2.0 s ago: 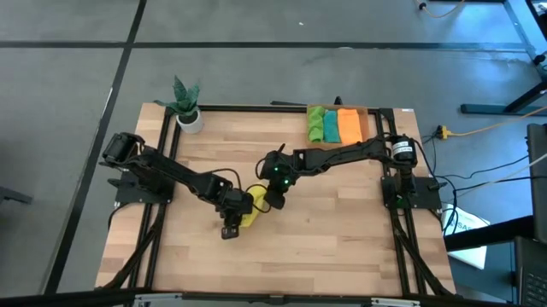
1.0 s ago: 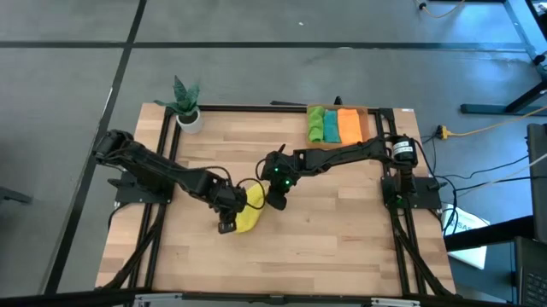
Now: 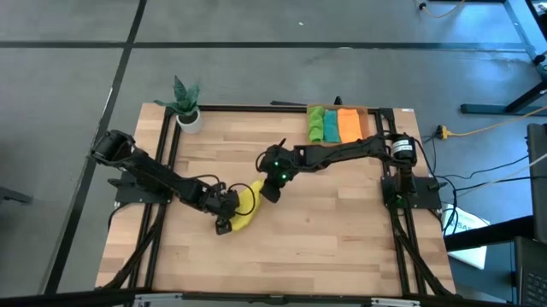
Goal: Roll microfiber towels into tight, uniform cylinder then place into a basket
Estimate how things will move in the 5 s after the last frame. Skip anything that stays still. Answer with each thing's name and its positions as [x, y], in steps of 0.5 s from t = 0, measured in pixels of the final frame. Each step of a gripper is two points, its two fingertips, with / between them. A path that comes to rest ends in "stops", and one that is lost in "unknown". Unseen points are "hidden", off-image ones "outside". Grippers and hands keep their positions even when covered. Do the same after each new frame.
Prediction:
yellow microfiber towel: [247, 206] [249, 201] [250, 199] [250, 198] stops
robot's left gripper: [233, 211]/[233, 214] [234, 212]/[234, 216] [231, 210]/[231, 214] [240, 199]/[240, 203] [242, 206]/[242, 210] [232, 203]/[232, 207] stops
robot's right gripper: [261, 194]/[261, 193] [262, 188]/[263, 188] [263, 185]/[264, 184] [263, 184]/[264, 184] [263, 184]/[263, 184] [264, 186]/[264, 186] [260, 182]/[260, 182] [260, 184]/[260, 183] [258, 183]/[258, 179] [257, 202]/[254, 193] [254, 202]/[251, 194]

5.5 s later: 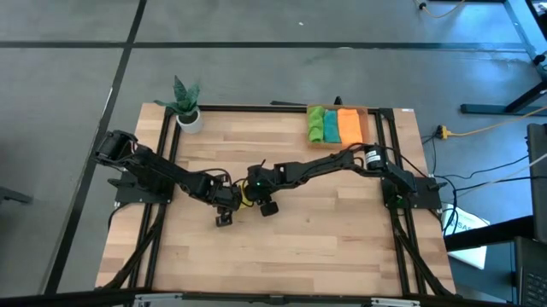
yellow microfiber towel: [250, 194] [249, 195] [247, 195] [251, 188] [256, 167] [304, 142] [346, 122] [361, 125] [361, 126] [360, 124] [358, 122]
robot's left gripper: [231, 204]/[231, 208] [231, 203]/[232, 207] [214, 199]/[214, 203] [207, 188]/[208, 192] [198, 184]/[199, 188] [200, 177]/[201, 182] [211, 174]/[211, 179] [222, 159]/[223, 164] [224, 149]/[226, 153] stops
robot's right gripper: [253, 200]/[251, 192] [255, 199]/[255, 198] [249, 198]/[249, 198] [258, 189]/[258, 188] [260, 170]/[261, 169] [295, 131]/[295, 130] [345, 116]/[346, 116] [360, 119]/[361, 119] [360, 124]/[360, 124] [351, 125]/[356, 125] [350, 116]/[361, 116]

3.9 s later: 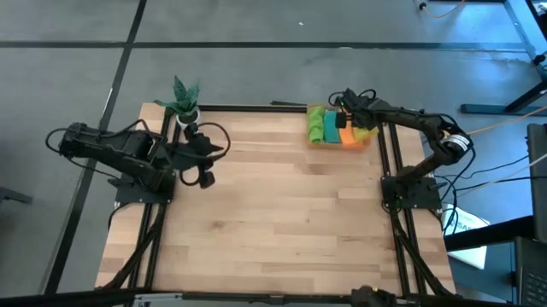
robot's left gripper: [224, 150]/[226, 154] [224, 147]/[226, 151] [224, 146]/[226, 151] [221, 138]/[221, 138] [195, 132]/[195, 132] [196, 141]/[196, 141] [201, 149]/[201, 149] [211, 159]/[211, 159] [216, 166]/[216, 166] stops
robot's right gripper: [359, 120]/[359, 120] [352, 125]/[356, 125] [347, 119]/[358, 119] [356, 106]/[357, 106] [354, 120]/[354, 120] [338, 152]/[338, 151] [346, 161]/[346, 161] [344, 166]/[344, 166] stops

